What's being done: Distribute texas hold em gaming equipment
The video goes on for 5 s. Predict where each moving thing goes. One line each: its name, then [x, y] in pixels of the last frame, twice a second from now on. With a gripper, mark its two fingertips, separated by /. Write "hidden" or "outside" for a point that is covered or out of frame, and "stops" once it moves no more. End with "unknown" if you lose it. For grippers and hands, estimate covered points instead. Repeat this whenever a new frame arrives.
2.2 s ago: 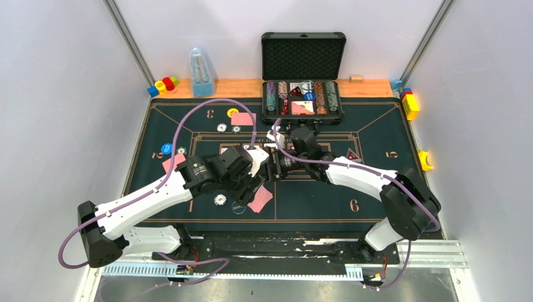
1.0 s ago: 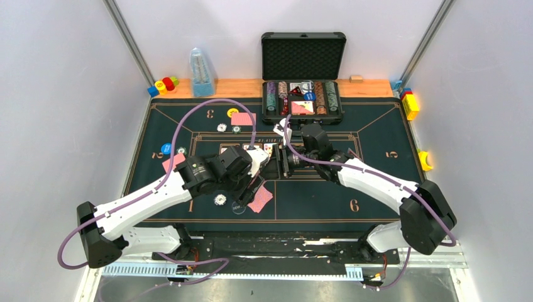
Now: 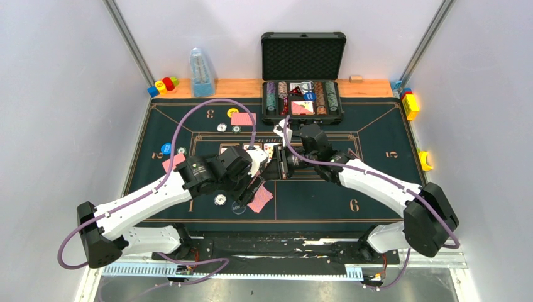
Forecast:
red-backed playing card: [257, 177] [272, 164] [285, 153] [316, 147] [325, 158] stops
deck of red-backed cards: [253, 184] [252, 184] [249, 186] [249, 186] [247, 186] hidden hidden hidden hidden hidden [240, 183]
left gripper: [263, 182]/[246, 204] [262, 182]/[244, 204] [261, 181]/[242, 204] [261, 181]/[242, 204] [259, 180]/[241, 204] [260, 179]/[242, 203] [261, 178]/[243, 201] [262, 177]/[245, 200] [262, 176]/[246, 200] [257, 175]/[245, 197] [252, 176]/[237, 189]
right gripper: [262, 173]/[263, 177] [277, 164]/[278, 167] [295, 150]/[296, 154] [322, 140]/[324, 143] [330, 149]/[332, 152] [328, 148]/[330, 150] [325, 146]/[329, 149] [324, 146]/[332, 146] [328, 133]/[342, 135] [337, 122]/[346, 127] [346, 134]/[357, 140]

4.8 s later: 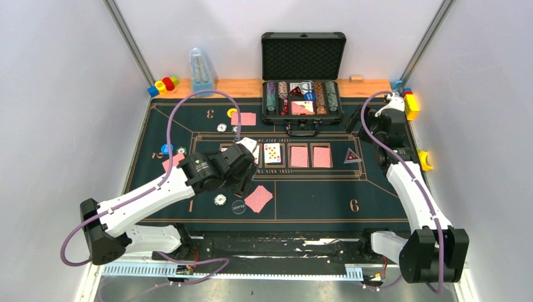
deck of red-backed cards: [242, 189] [234, 172] [208, 154] [205, 151] stops
left gripper: [254, 177]/[243, 196] [247, 174]/[225, 174] [219, 154]/[198, 154] [217, 150]/[194, 150] [217, 149]/[192, 149] [212, 141]/[191, 142] [212, 149]/[192, 155] stops
right gripper: [346, 130]/[357, 135] [345, 141]/[356, 150] [346, 143]/[357, 153] [346, 143]/[357, 154] [346, 143]/[357, 154] [345, 144]/[359, 158] [340, 148]/[359, 160] [340, 148]/[359, 160] [340, 149]/[359, 160] [342, 154]/[358, 163] [326, 157]/[342, 165]

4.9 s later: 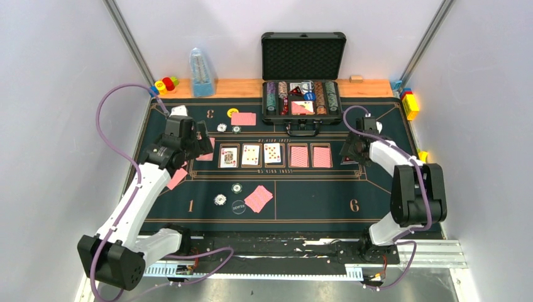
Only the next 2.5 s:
black and red triangular marker: [349, 159] hidden hidden hidden hidden [212, 185]
left gripper: [211, 151]/[192, 157] [206, 154]/[188, 162] [201, 157]/[185, 167] [201, 160]/[184, 170] stops
right gripper: [341, 154]/[357, 163] [284, 163]/[299, 172] [226, 171]/[240, 181] [219, 172]/[231, 180] [238, 168]/[249, 174] [257, 164]/[266, 168]

